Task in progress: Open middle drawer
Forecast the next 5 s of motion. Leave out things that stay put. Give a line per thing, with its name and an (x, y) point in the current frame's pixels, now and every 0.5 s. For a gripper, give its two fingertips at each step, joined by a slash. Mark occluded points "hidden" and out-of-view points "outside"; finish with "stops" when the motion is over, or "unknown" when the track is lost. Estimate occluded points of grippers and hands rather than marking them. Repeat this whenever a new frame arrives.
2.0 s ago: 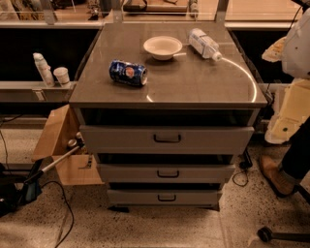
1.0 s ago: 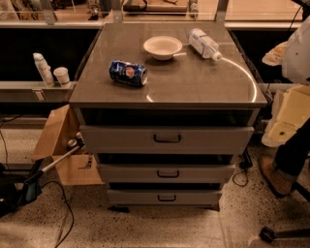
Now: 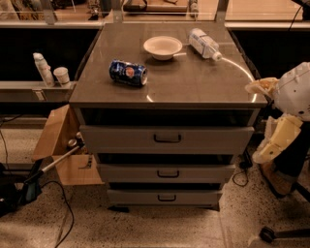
robot gripper: (247, 88)/(256, 159) (244, 94)/(249, 165) (241, 102)/(239, 173) (238, 112)/(229, 180) (235, 121)/(218, 187) (231, 128)/(215, 192) (226, 136)/(211, 196) (220, 145)/(206, 201) (217, 152)/(202, 205) (217, 158)/(203, 211) (216, 166)/(203, 219)

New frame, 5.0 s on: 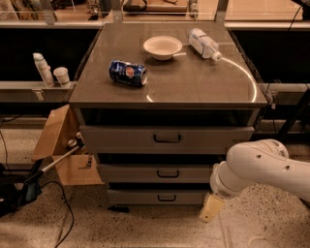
robot gripper: (216, 166)/(203, 219) (214, 167)/(202, 219) (208, 167)/(197, 217) (201, 166)/(191, 215) (198, 163)/(186, 210) (196, 160)/(184, 206) (195, 159)/(182, 204) (194, 159)/(181, 203) (194, 159)/(181, 201) (193, 159)/(182, 196) (192, 162)/(183, 188)

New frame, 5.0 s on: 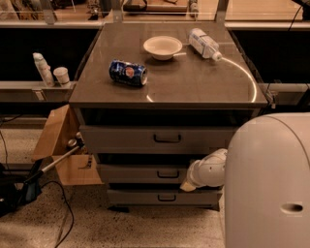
robot gripper: (192, 162)/(183, 188) (192, 166)/(184, 183) (192, 168)/(184, 182) (192, 168)/(184, 183) (191, 169)/(184, 183) (191, 168)/(183, 188) (190, 163)/(179, 202) (190, 163)/(178, 204) (190, 166)/(181, 208) (194, 166)/(188, 212) (198, 167)/(192, 215)

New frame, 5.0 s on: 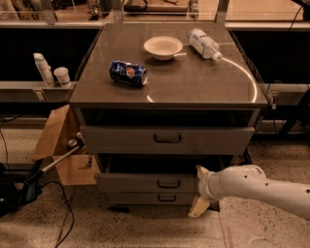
gray drawer with black handle: (166, 177) (166, 177) (166, 177) (166, 177) (166, 178) (166, 181) (166, 182) (166, 182) (166, 184) stops
robot gripper: (198, 167)/(192, 215) (194, 165)/(189, 210) (193, 165)/(189, 207) (195, 167)/(193, 208) (202, 170)/(202, 212) (207, 177)/(211, 221) (209, 180)/(214, 224) (208, 182)/(213, 225) (207, 185)/(215, 225) (209, 187)/(217, 228) (212, 189)/(222, 233)

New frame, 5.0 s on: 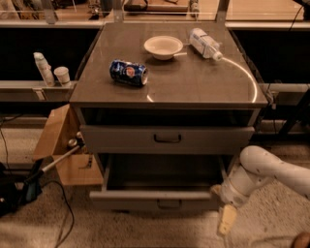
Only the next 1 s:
gray drawer with black handle: (166, 186) (166, 193) (166, 193)
robot gripper: (212, 189)/(222, 233) (219, 206)/(232, 246) (222, 217)/(240, 246)

